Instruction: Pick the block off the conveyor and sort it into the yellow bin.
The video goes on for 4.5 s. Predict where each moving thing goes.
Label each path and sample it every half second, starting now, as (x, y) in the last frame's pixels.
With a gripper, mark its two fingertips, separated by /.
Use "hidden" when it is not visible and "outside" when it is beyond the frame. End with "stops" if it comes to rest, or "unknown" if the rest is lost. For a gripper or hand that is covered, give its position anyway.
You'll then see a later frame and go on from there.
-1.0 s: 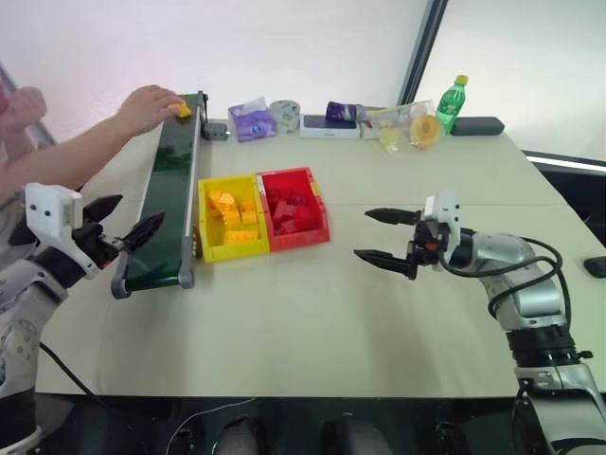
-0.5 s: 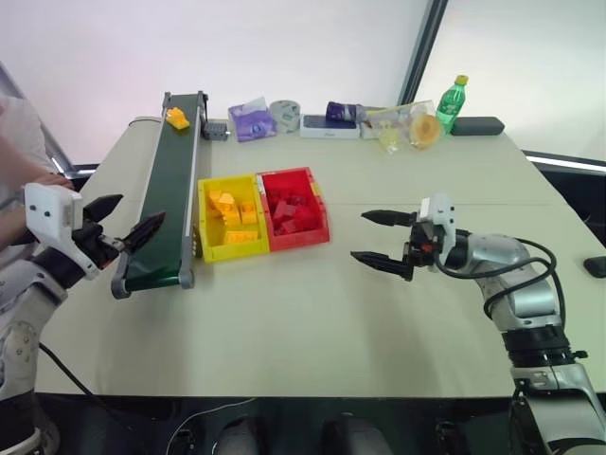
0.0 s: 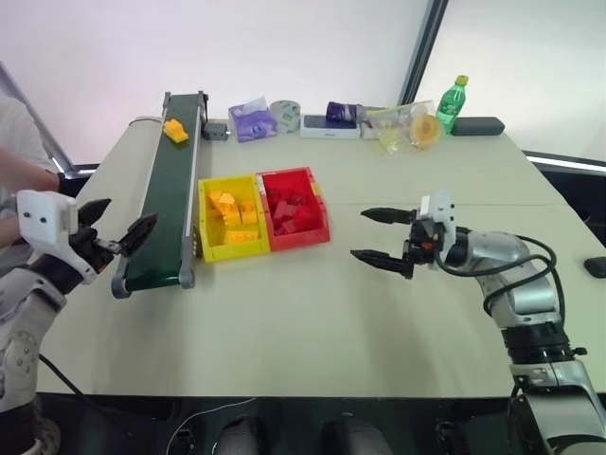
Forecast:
yellow toy block: (175, 131) (173, 145) (170, 160) (167, 178) (162, 200) hidden (156, 228) (173, 204) (215, 203) (240, 220)
left gripper: (111, 199)/(158, 213) (100, 200)/(152, 209) (102, 205)/(156, 209) (105, 206)/(158, 209) (126, 217)/(174, 217) (135, 228)/(178, 227) (144, 227)/(170, 225) (164, 199)/(186, 199) (204, 181)/(230, 186) (192, 177)/(228, 183)

